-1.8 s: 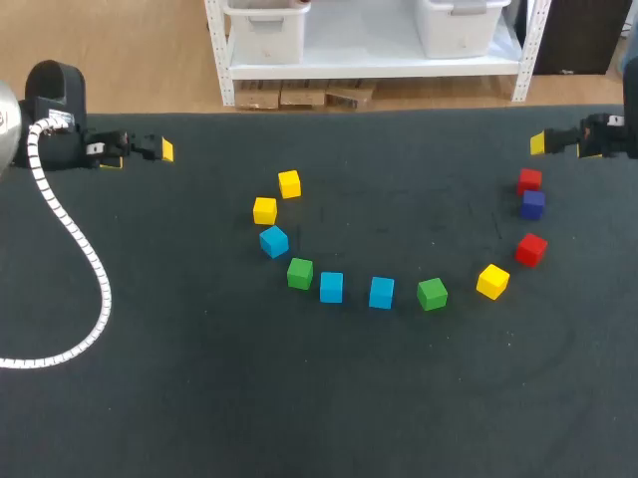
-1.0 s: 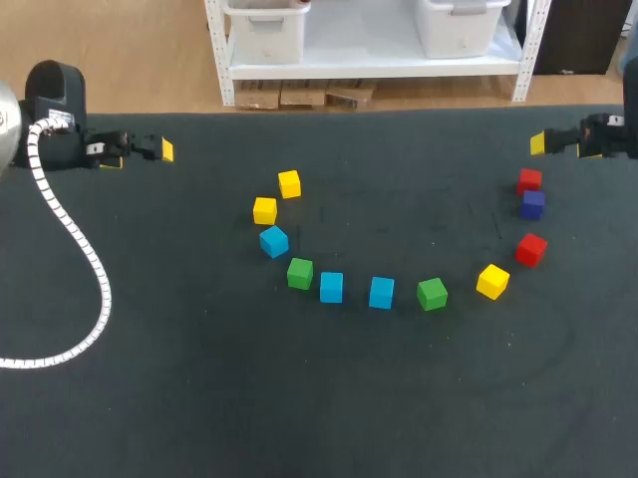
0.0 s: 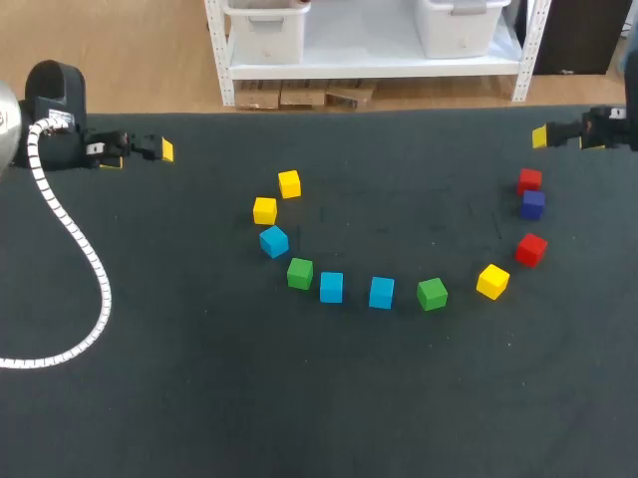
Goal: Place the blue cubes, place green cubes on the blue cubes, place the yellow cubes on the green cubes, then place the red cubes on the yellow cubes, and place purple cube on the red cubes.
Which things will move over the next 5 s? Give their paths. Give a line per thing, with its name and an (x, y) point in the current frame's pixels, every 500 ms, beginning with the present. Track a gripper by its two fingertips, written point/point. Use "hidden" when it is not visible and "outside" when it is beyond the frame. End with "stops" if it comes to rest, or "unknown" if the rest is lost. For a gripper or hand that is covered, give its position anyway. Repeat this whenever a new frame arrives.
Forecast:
robot's right gripper: (538, 143)/(582, 144) (509, 115)/(554, 99) (450, 178)/(482, 134) (435, 263)/(438, 208) (425, 274)/(422, 224) (414, 272)/(412, 225) (411, 279)/(408, 232) (389, 303)/(383, 259) (383, 311)/(382, 271) (374, 314)/(380, 272) (388, 313)/(395, 271)

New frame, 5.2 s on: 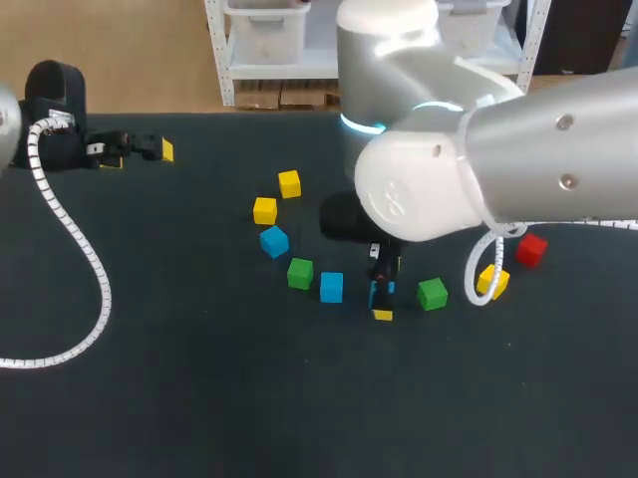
light blue cube: (382, 293) (382, 293) (389, 269) (401, 229) (395, 228) (393, 237) (395, 239) stops
robot's right gripper: (386, 317)/(392, 275) (383, 305)/(387, 283) (393, 276)/(393, 261) (412, 235)/(407, 222) (397, 236)/(393, 224) (397, 244)/(395, 233) (401, 244)/(398, 234) (402, 248)/(399, 234) (403, 251)/(397, 222) (397, 247)/(394, 234) (396, 246)/(394, 235)

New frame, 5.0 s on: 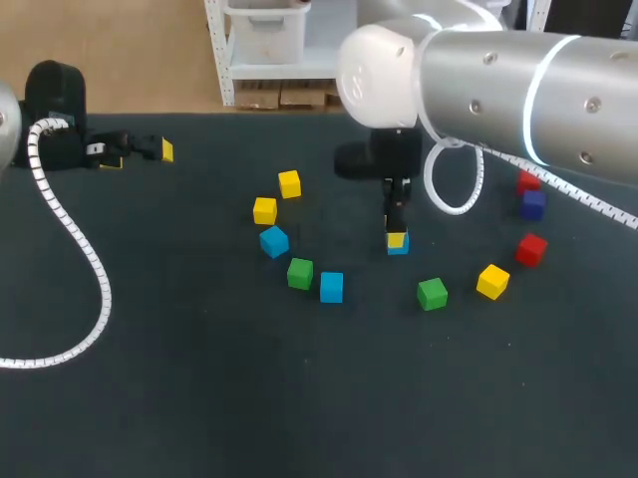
light blue cube: (331, 288) (331, 288) (331, 288) (331, 288) (331, 288) (331, 288) (332, 288) (355, 255) (362, 249) (369, 243) (371, 240)
robot's right gripper: (396, 246)/(394, 235) (393, 248)/(391, 229) (368, 251)/(367, 223) (337, 292)/(345, 258) (332, 304)/(337, 262) (336, 314)/(339, 276) (337, 295)/(338, 279) (360, 261)/(359, 246) (370, 254)/(368, 240) (376, 247)/(375, 234) (377, 247)/(377, 233)

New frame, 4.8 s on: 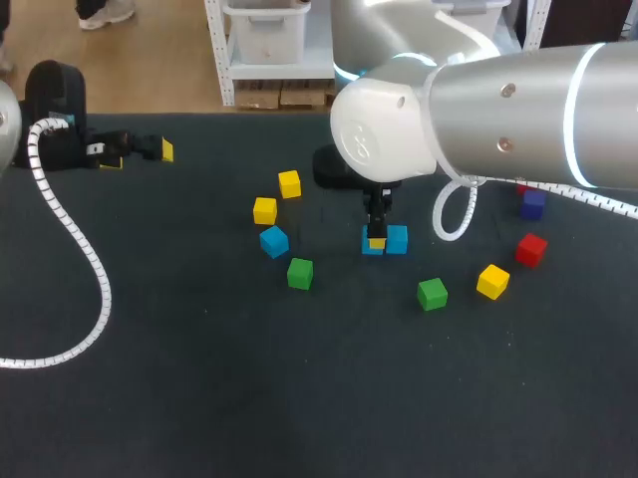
robot's right gripper: (378, 246)/(378, 232) (376, 247)/(376, 234) (377, 245)/(376, 232) (375, 248)/(374, 230) (384, 236)/(385, 199) (377, 233)/(377, 192) (372, 234)/(370, 189) (378, 218)/(379, 168) (443, 176)/(458, 125) (515, 172)/(543, 125) (552, 197)/(586, 154)

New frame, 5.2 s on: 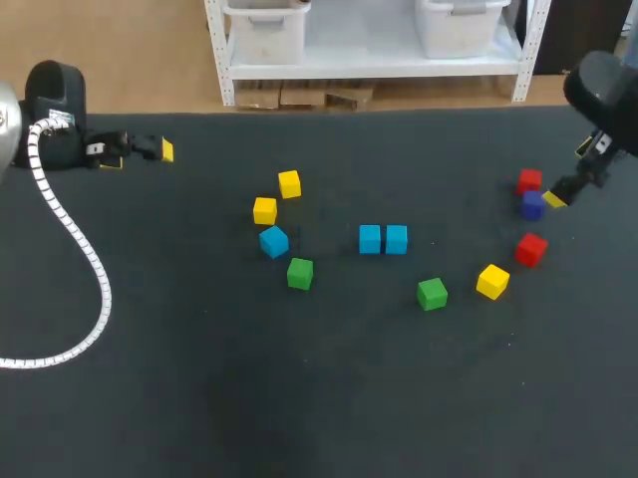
robot's left gripper: (119, 162)/(167, 156) (119, 162)/(167, 156) (119, 162)/(167, 156) (119, 162)/(167, 156) (119, 162)/(167, 156) (126, 148)/(176, 160) (185, 172)/(234, 197) (226, 201)/(267, 233) (241, 217)/(272, 251) (249, 223)/(278, 258) (258, 232)/(275, 252)
robot's right gripper: (553, 200)/(583, 158) (552, 172)/(590, 137) (547, 144)/(591, 111) stops

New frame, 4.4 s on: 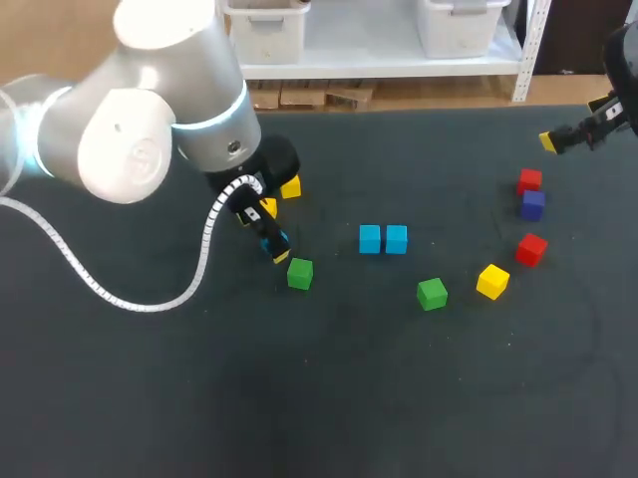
light blue cube: (274, 242) (277, 234) (279, 225) (288, 223) (305, 229) (322, 235) (334, 239) (343, 239) stops
robot's left gripper: (249, 221)/(278, 256) (256, 229)/(277, 255) (262, 230)/(271, 242) (269, 209)/(272, 224) (299, 210)/(300, 226) (314, 227)/(315, 243) (327, 232)/(326, 246) (339, 232)/(338, 247) (340, 228)/(339, 242) (340, 229)/(339, 242) (340, 233)/(339, 247)

